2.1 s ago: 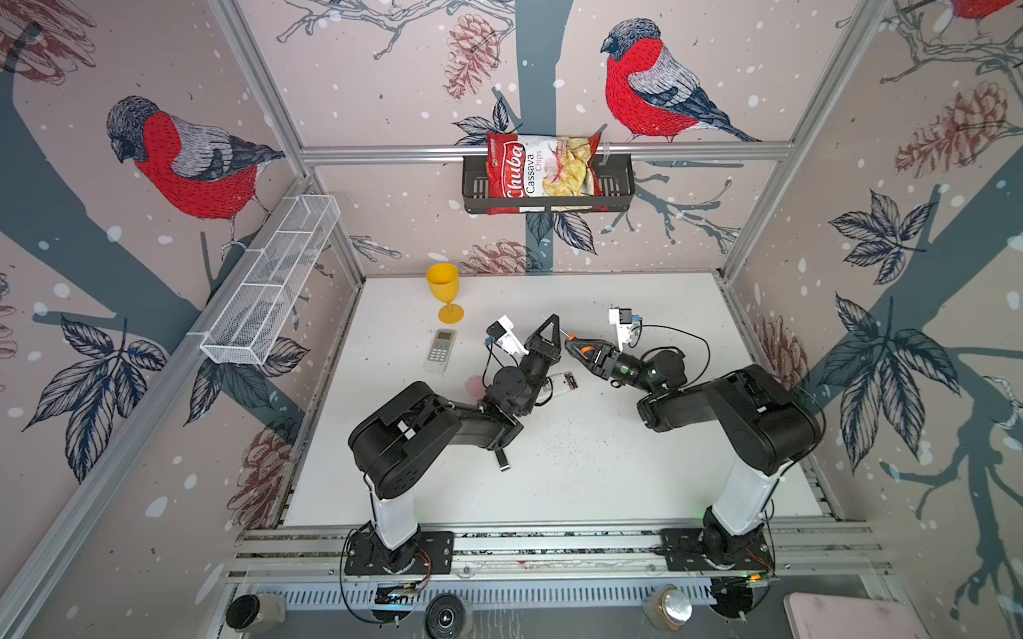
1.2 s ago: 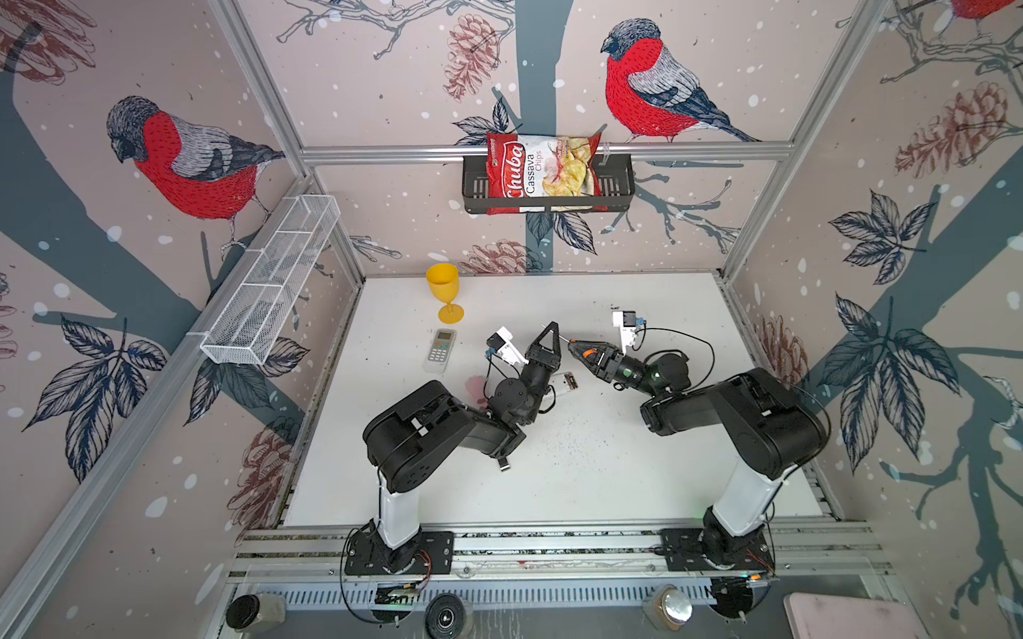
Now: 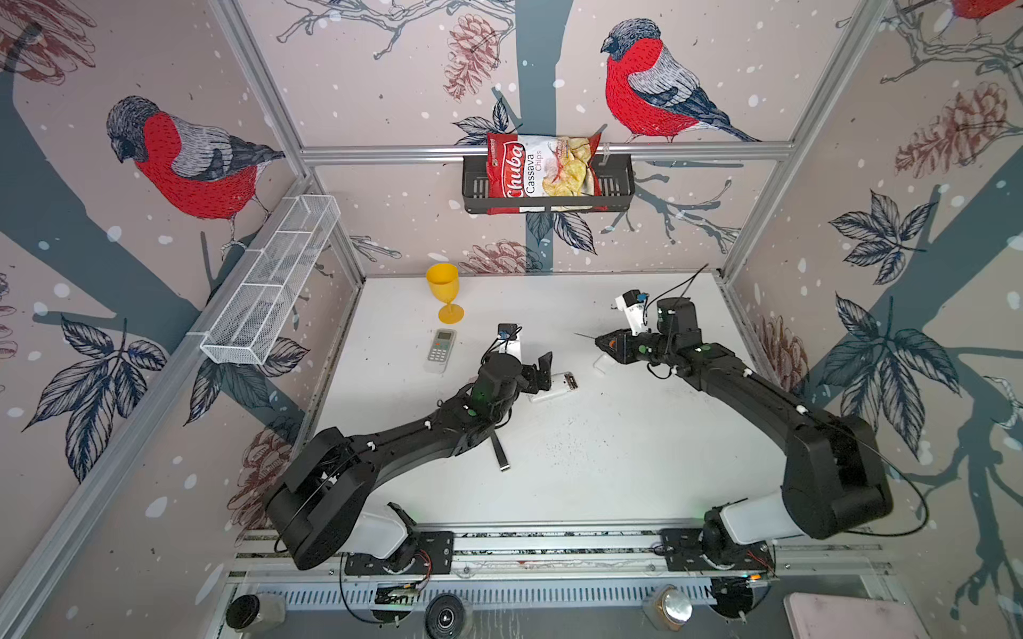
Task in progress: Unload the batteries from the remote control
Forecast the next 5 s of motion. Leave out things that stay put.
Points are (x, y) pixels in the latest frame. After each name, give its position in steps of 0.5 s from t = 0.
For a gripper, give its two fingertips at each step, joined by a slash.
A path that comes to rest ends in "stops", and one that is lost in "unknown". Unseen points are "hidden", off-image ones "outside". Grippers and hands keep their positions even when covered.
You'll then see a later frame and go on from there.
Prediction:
orange and black screwdriver: (604, 340) (606, 362) (607, 366) (605, 368) (599, 382) (595, 395) stops
robot's left gripper: (513, 350)/(551, 354) (511, 391)/(546, 402) (513, 395)/(548, 405) (502, 385)/(537, 392) (492, 376)/(528, 380) (500, 372)/(536, 375) (508, 376)/(539, 380) stops
robot's right gripper: (595, 341)/(601, 341) (596, 364)/(602, 363) (598, 367)/(604, 366) (596, 369)/(603, 367) (592, 389)/(599, 385) (587, 396)/(594, 391) stops

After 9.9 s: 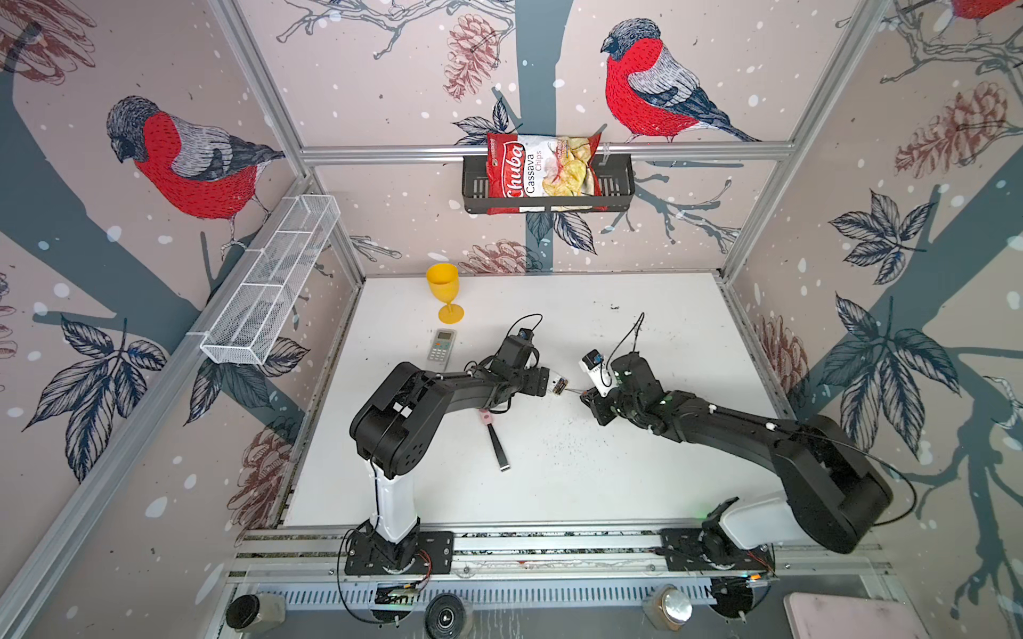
orange and black screwdriver: (585, 398) (584, 398) (583, 398) (584, 400) (585, 403) (587, 402) (592, 395) (596, 386) (581, 367) (559, 352) (547, 350)
robot's left gripper: (518, 371)/(547, 377) (521, 370)/(549, 376) (522, 369)/(548, 374) (522, 369)/(547, 374) (521, 369)/(546, 374) (521, 370)/(546, 374) (521, 374)/(548, 379) (511, 367)/(542, 369) (511, 360)/(532, 355) (521, 339)/(536, 330) (530, 335)/(535, 331)
robot's right gripper: (581, 399)/(588, 394) (580, 400)/(586, 396) (580, 400)/(586, 395) (580, 402)/(587, 399) (581, 406)/(587, 404) (583, 406)/(589, 404) (587, 397)/(593, 396) (592, 388)/(596, 386) (579, 367)/(582, 363) (551, 354)/(554, 348) (541, 354)/(544, 349)

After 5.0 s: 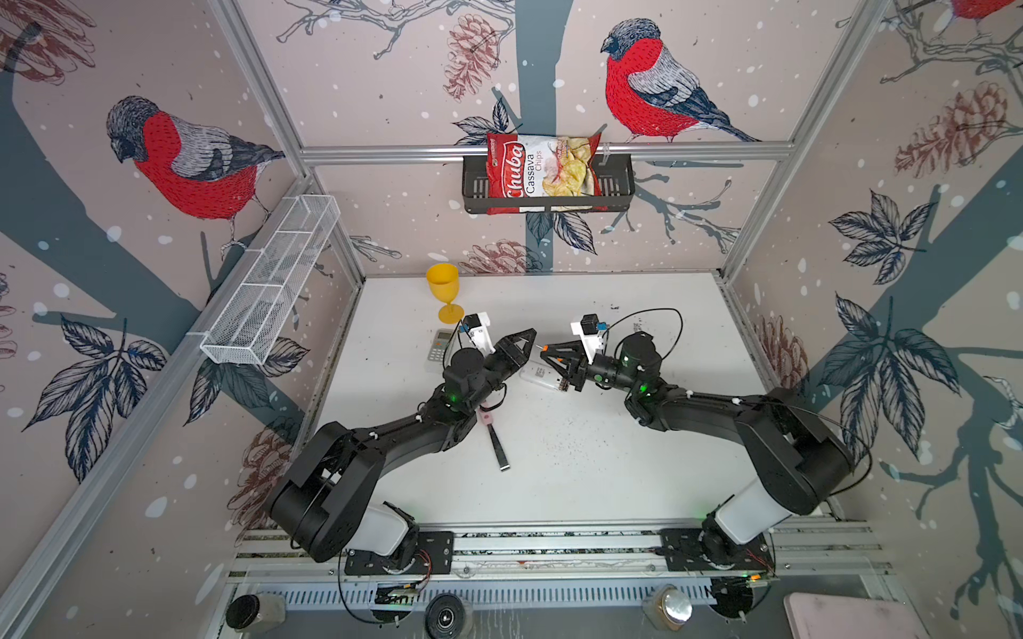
orange and black screwdriver: (547, 350) (543, 345) (540, 340) (550, 324) (561, 329) (569, 330) (579, 331) (595, 377) (598, 383) stops
robot's left gripper: (530, 335)/(535, 331) (534, 333)/(535, 332) (535, 323)/(536, 323) (549, 305)/(549, 305) (551, 304)/(551, 304) (551, 306)/(551, 306) (523, 311)/(538, 307) (503, 344)/(525, 339) (506, 357)/(525, 354) (516, 363)/(536, 362) (521, 370)/(540, 369)
robot's right gripper: (541, 355)/(544, 349) (540, 360)/(544, 354) (561, 349)/(565, 332) (563, 330)/(558, 327) (557, 328)/(553, 328) (559, 327)/(557, 327) (576, 331)/(577, 329) (591, 376)/(595, 374) (593, 387)/(598, 384) stops

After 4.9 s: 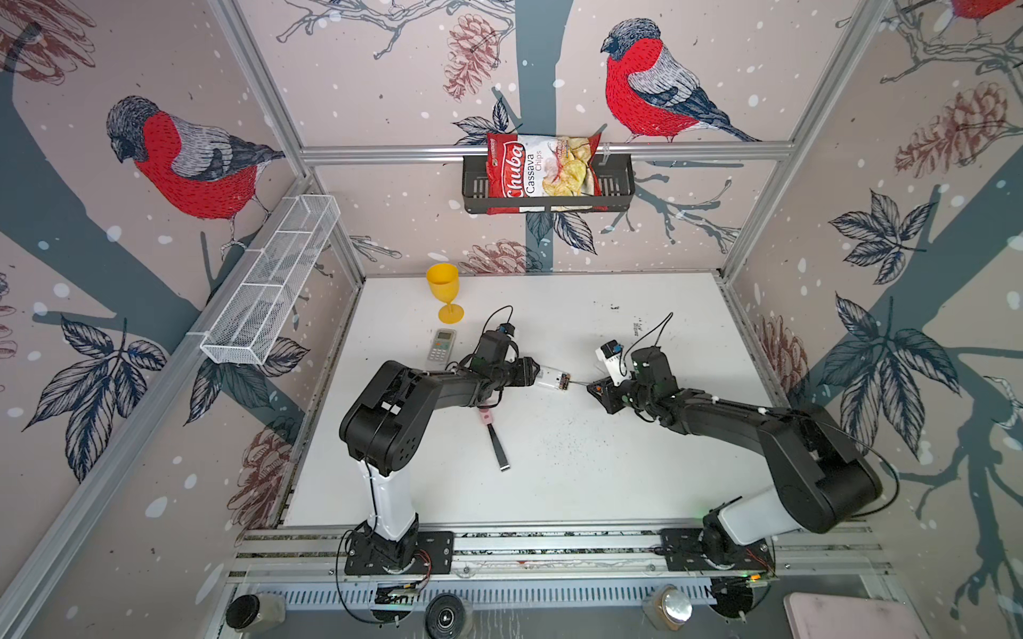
orange and black screwdriver: (595, 387) (593, 388) (594, 384) (596, 381) (599, 378) (621, 368) (637, 373) stops
small dark battery: (567, 382) (569, 382) (571, 376) (576, 368) stops
robot's left gripper: (520, 368)/(540, 368) (525, 369)/(542, 369) (528, 368)/(544, 368) (529, 367)/(546, 368) (528, 369)/(545, 369) (514, 355)/(546, 356) (498, 366)/(532, 367) (483, 366)/(519, 363) (452, 357)/(488, 350) (436, 339)/(471, 337) (432, 347)/(466, 351)
robot's right gripper: (587, 389)/(593, 386) (584, 391)/(589, 388) (583, 388)/(589, 385) (587, 381)/(593, 378) (591, 380)/(597, 377) (609, 362)/(616, 360) (640, 362)/(650, 364) (633, 363)/(646, 366) (623, 356)/(650, 361) (615, 351)/(645, 356) (599, 356)/(626, 356)

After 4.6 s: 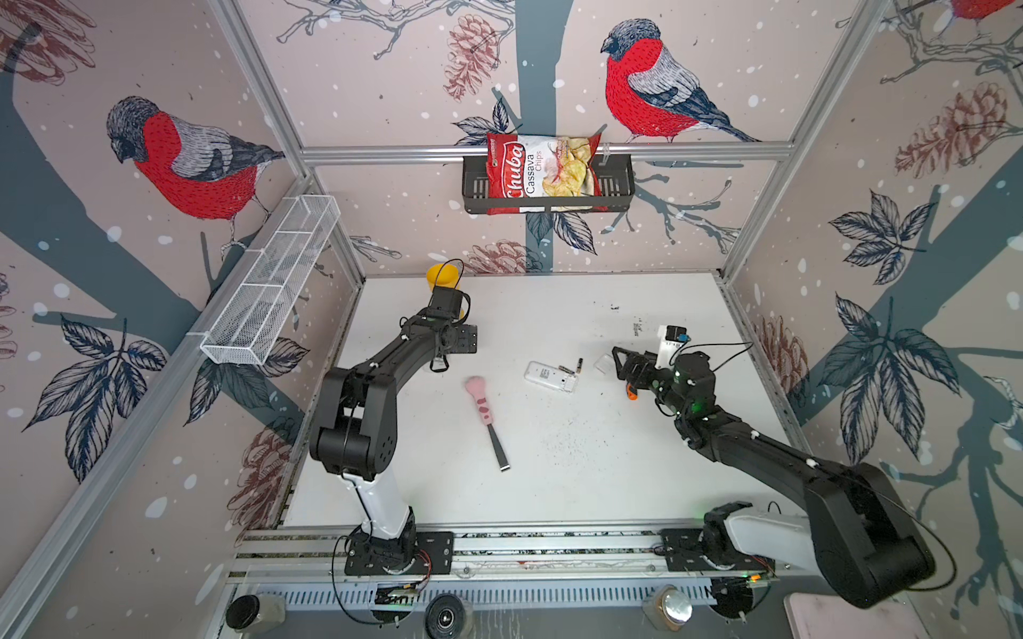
light grey remote with display: (440, 348) (440, 348) (440, 348) (440, 348) (440, 348) (440, 348) (442, 347) (444, 345) (446, 348) (447, 344) (465, 331)
robot's left gripper: (434, 341)/(469, 340) (430, 348)/(464, 351) (431, 352)/(461, 355) (431, 350)/(459, 352) (433, 347)/(459, 348) (435, 345)/(459, 345) (436, 339)/(461, 339) (438, 335)/(461, 335) (442, 337)/(461, 338) (444, 341)/(463, 341) (452, 312)/(471, 312)
robot's right gripper: (615, 349)/(644, 354) (598, 356)/(625, 356) (595, 357)/(622, 356) (595, 358)/(621, 357) (595, 358)/(622, 357) (595, 359)/(622, 357) (595, 359)/(621, 357) (595, 358)/(621, 356) (595, 359)/(622, 357) (597, 356)/(625, 351) (594, 356)/(618, 348)

